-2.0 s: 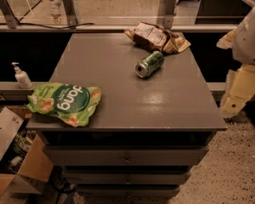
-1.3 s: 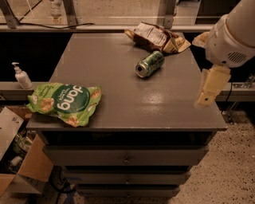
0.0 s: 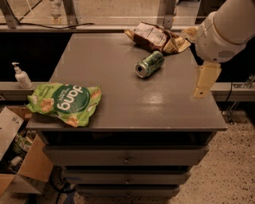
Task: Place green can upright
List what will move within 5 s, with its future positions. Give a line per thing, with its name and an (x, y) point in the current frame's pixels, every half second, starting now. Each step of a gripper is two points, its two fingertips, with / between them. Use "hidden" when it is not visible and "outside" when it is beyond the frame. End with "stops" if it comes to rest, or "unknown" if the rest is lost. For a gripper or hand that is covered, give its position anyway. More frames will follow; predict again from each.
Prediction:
robot gripper: (194, 99)/(180, 35) (190, 91)/(169, 31) (187, 89)/(164, 31) (186, 88)/(163, 33) (184, 85)/(159, 36) (180, 82)/(154, 38) (174, 81)/(147, 41) (169, 82)/(140, 45) (164, 84)/(134, 48) (161, 84)/(131, 51) (154, 80)/(133, 56)

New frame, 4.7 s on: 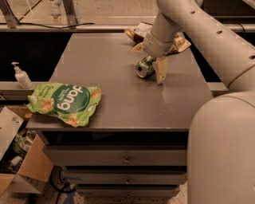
green can: (150, 64) (149, 64) (148, 61) (152, 56) (155, 52) (157, 51) (159, 50) (166, 54) (175, 61) (176, 60) (177, 60)
robot gripper: (160, 84)/(130, 53) (152, 78)/(134, 58) (147, 73)/(135, 57) (148, 68)/(139, 51) (149, 62)/(142, 45) (149, 59)/(146, 40) (149, 57)/(151, 37) (154, 59)/(160, 39) (163, 64)/(169, 44) (164, 62)/(172, 44) (166, 60)/(174, 44)

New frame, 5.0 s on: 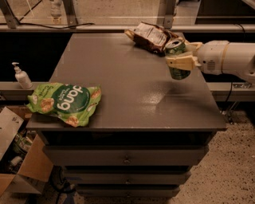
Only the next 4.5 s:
green can: (177, 60) (177, 61) (176, 60) (176, 68) (175, 73) (175, 74) (175, 74) (177, 75) (178, 77) (178, 77)
robot gripper: (166, 60)/(174, 44) (166, 59)/(175, 46) (165, 58)/(174, 45) (165, 66)/(174, 55) (165, 71)/(175, 61) (165, 72)/(175, 61) (165, 72)/(175, 61) (166, 77)/(181, 62) (171, 88)/(195, 63) (191, 87)/(216, 61)

